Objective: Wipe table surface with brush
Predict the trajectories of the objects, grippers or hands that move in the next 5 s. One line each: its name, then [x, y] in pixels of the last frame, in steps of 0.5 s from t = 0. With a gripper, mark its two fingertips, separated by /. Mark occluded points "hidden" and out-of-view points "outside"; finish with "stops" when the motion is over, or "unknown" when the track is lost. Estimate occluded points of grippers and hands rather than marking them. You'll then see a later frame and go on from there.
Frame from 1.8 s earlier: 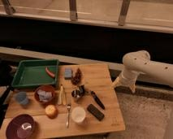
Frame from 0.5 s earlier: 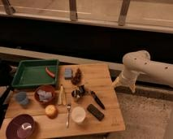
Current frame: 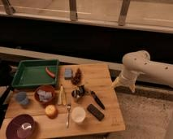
robot's right gripper: [114, 87]/[134, 91] [111, 87]/[129, 89] [101, 90]/[119, 88] [92, 90]/[108, 86] [91, 92]/[107, 86] [81, 95]/[96, 88] [81, 95]/[95, 88] [81, 96]/[96, 88] [89, 95]/[104, 87] [87, 96]/[101, 88] [91, 97]/[98, 93]

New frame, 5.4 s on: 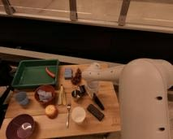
black dish brush: [92, 96] [93, 96] [95, 94] [95, 90] [88, 90] [94, 92] [96, 92] [90, 91] [89, 93] [99, 96] [101, 95]
bunch of red grapes: [77, 77] [77, 77] [77, 77] [76, 77] [74, 77] stops
robot's right gripper: [94, 96]/[95, 95] [94, 98]/[95, 97] [100, 94]/[101, 94] [100, 89]/[101, 89] [91, 90]/[92, 90] [97, 94]/[97, 94] [103, 92]/[104, 91] [93, 89]/[94, 89] [92, 92]/[92, 91] [105, 96]/[105, 95] [107, 94]/[108, 93]

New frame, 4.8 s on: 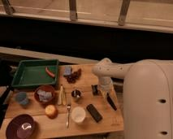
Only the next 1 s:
black dish brush: [104, 96] [97, 94] [90, 92]
robot's right gripper: [109, 95]/[109, 95] [101, 91]/[102, 91] [94, 91]/[95, 91]

